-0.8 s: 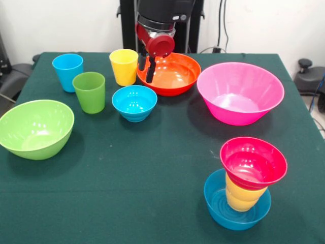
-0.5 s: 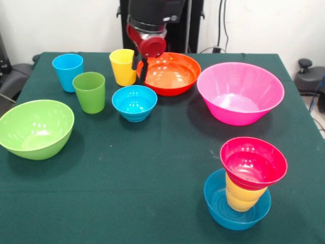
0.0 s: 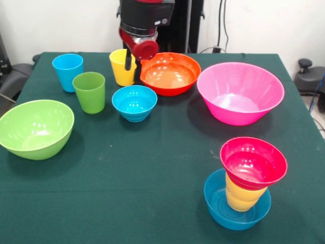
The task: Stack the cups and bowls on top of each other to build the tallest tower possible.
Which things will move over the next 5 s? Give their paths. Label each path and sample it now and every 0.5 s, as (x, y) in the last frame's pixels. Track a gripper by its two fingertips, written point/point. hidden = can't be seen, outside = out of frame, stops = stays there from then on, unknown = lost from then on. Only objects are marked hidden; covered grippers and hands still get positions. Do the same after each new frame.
orange bowl: (169, 74) (169, 74) (169, 74) (169, 72) (169, 69) (169, 68) (169, 68) (168, 70) (165, 74) (163, 78) (167, 77)
small light blue bowl: (135, 103) (135, 103) (135, 103) (135, 103) (135, 103) (135, 103) (135, 103) (135, 103) (131, 107) (128, 111) (128, 111)
gripper: (136, 82)/(130, 73) (150, 86)/(143, 77) (162, 90)/(154, 81) (168, 94)/(160, 85) (173, 96)/(165, 87) (172, 94)/(168, 89) (175, 93)/(172, 89) (179, 87)/(179, 86) (181, 90)/(181, 90) (183, 91)/(183, 91) (189, 89)/(189, 89)

